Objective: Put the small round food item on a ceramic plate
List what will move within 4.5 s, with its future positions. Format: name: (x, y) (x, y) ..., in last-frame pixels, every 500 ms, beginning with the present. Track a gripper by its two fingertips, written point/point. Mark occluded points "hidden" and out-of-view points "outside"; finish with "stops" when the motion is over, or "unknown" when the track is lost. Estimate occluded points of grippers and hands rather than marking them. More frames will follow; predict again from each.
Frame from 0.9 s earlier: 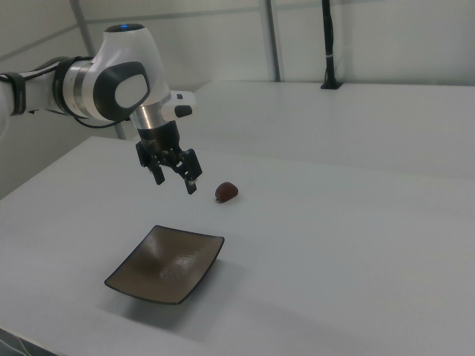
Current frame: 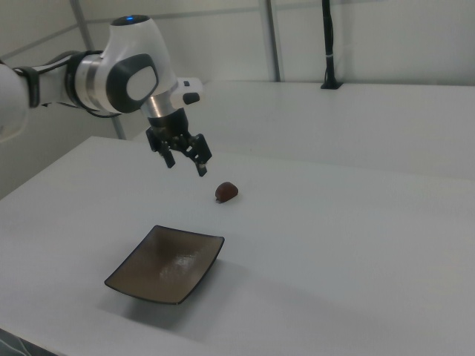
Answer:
small reddish-brown food item: (226, 192) (226, 192) (225, 191) (218, 187) (211, 183) (200, 198) (183, 244) (173, 270) (173, 266) (174, 263)
gripper: (204, 174)/(174, 167) (226, 177)/(204, 163) (233, 186)/(214, 172) (237, 198)/(223, 187) (232, 180)/(228, 177) (200, 189)/(194, 187) (169, 222)/(162, 221) (180, 228)/(151, 222) (184, 192)/(156, 183) (188, 175)/(162, 163)

